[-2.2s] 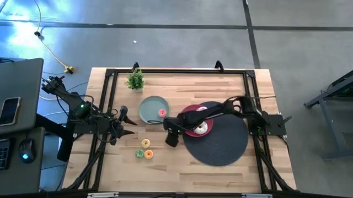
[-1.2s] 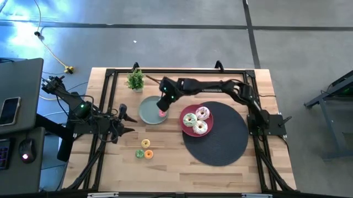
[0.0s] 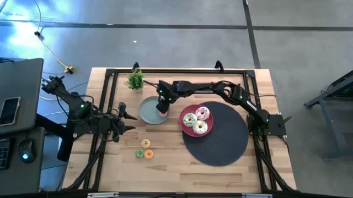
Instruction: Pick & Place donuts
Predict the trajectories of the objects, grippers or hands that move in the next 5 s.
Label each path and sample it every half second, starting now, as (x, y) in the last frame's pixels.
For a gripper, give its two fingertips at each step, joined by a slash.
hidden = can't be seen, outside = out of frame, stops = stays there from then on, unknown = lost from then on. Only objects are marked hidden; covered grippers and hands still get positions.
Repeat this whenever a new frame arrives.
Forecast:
robot's left gripper: (138, 119)/(136, 127) (138, 113)/(137, 120) (146, 107)/(146, 107) (136, 126)/(136, 126) (128, 144)/(128, 144) (126, 145)/(126, 145) (128, 142)/(128, 142) (135, 135)/(133, 140) (145, 137)/(142, 143) (146, 135)/(146, 140) (145, 138)/(144, 143)
robot's right gripper: (163, 105)/(166, 101) (162, 106)/(165, 102) (161, 107)/(165, 103) (160, 121)/(162, 116) (149, 134)/(152, 131) (149, 141)/(152, 138) (145, 150)/(148, 146) (166, 133)/(169, 128) (200, 125)/(205, 122) (201, 121)/(204, 117) (199, 116)/(202, 112)

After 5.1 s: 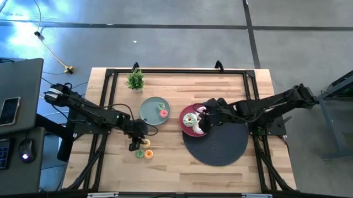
yellow mini donut: (146, 144) (147, 144) (151, 128) (148, 103) (152, 101) (153, 102) (153, 107) (153, 108) (153, 108) (152, 109) (154, 107)
robot's left gripper: (144, 139)/(144, 143) (148, 140)/(148, 144) (151, 126)/(151, 126) (148, 103)/(148, 103) (153, 100)/(153, 100) (153, 101)/(154, 105) (151, 100)/(152, 105) (155, 100)/(155, 104) (155, 104)/(154, 107) (154, 109)/(153, 110) (156, 102)/(156, 102)

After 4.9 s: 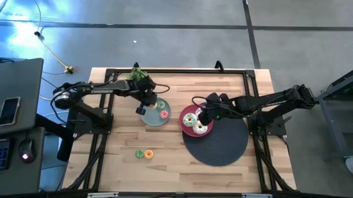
yellow mini donut: (153, 105) (159, 114) (160, 108) (148, 96) (154, 93) (159, 91) (162, 90) (162, 89) (162, 90) (164, 94) (166, 109)
robot's left gripper: (154, 104)/(154, 104) (160, 111)/(160, 111) (159, 104)/(159, 104) (143, 93)/(143, 93) (146, 87)/(146, 87) (153, 86)/(153, 86) (160, 85)/(160, 86) (160, 89)/(160, 89) (160, 80)/(161, 87) (153, 81)/(149, 92) (146, 83)/(145, 89)
robot's right gripper: (201, 109)/(205, 105) (186, 115)/(188, 112) (175, 119)/(175, 115) (170, 94)/(166, 93) (168, 90)/(162, 89) (168, 90)/(162, 88) (167, 92)/(161, 90) (165, 91)/(163, 90) (164, 90)/(164, 90) (164, 95)/(164, 95) (166, 109)/(166, 109)

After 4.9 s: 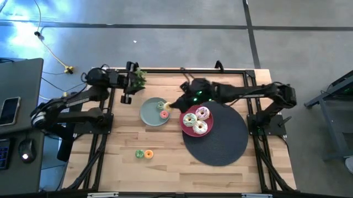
yellow mini donut: (168, 107) (159, 117) stops
robot's left gripper: (146, 81)/(145, 87) (136, 85)/(137, 90) (133, 86)/(134, 91) (135, 88)/(135, 93) (135, 88)/(135, 93) (134, 88)/(135, 93) (135, 86)/(136, 91) (138, 108)/(138, 111) (137, 134)/(136, 136) (135, 149)/(133, 154) (134, 150)/(131, 155)
robot's right gripper: (170, 106)/(170, 106) (160, 116)/(160, 116) (158, 118)/(159, 118) (157, 118)/(158, 117) (158, 120)/(161, 117) (158, 115)/(161, 112) (161, 110)/(164, 106) (166, 116)/(168, 111) (171, 115)/(173, 110) (166, 136)/(165, 130) (159, 152)/(159, 147)

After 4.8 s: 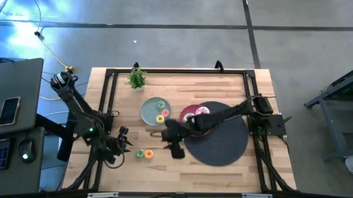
orange mini donut: (148, 155) (148, 155) (152, 153) (156, 151) (156, 152) (156, 154) (156, 154) (157, 153) hidden hidden (160, 148)
green mini donut: (140, 153) (140, 153) (146, 148) (154, 140) (156, 138) (156, 138) hidden hidden hidden (156, 138) (156, 138)
robot's left gripper: (133, 146)/(131, 151) (131, 154)/(128, 158) (144, 153)/(141, 157) (153, 147)/(150, 151) (155, 148)/(153, 153) (153, 150)/(151, 155) (155, 156)/(152, 160) (160, 150)/(157, 154) stops
robot's right gripper: (163, 147)/(162, 141) (153, 160)/(154, 155) (156, 165)/(158, 160) (163, 163)/(163, 157) (164, 160)/(162, 151) (165, 162)/(163, 153) (165, 161)/(162, 152) (162, 159)/(161, 150) (160, 155)/(159, 147) (160, 154)/(160, 148) (162, 152)/(162, 152)

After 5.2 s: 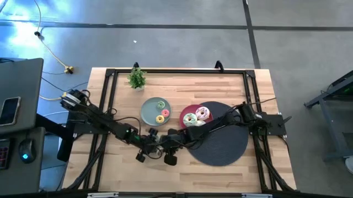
orange mini donut: (160, 148) hidden (158, 106) (157, 108) stops
green mini donut: (156, 138) (156, 138) (156, 138) (156, 138) (156, 138) (156, 138) (156, 138) (156, 138) (156, 138) (153, 135) (150, 129)
robot's left gripper: (159, 147)/(157, 151) (145, 136)/(144, 141) (142, 127)/(142, 133) (141, 123)/(142, 129) (140, 123)/(141, 129) (144, 131)/(143, 136) (151, 131)/(150, 136) (152, 133)/(152, 137) (152, 132)/(154, 139) (157, 136)/(159, 141) (157, 138)/(157, 138)
robot's right gripper: (163, 152)/(163, 152) (159, 126)/(159, 125) (160, 107)/(160, 107) (159, 110)/(159, 110) (158, 113)/(160, 112) (164, 132)/(166, 128) (172, 131)/(175, 127) (189, 122)/(193, 117) (188, 116)/(192, 111) stops

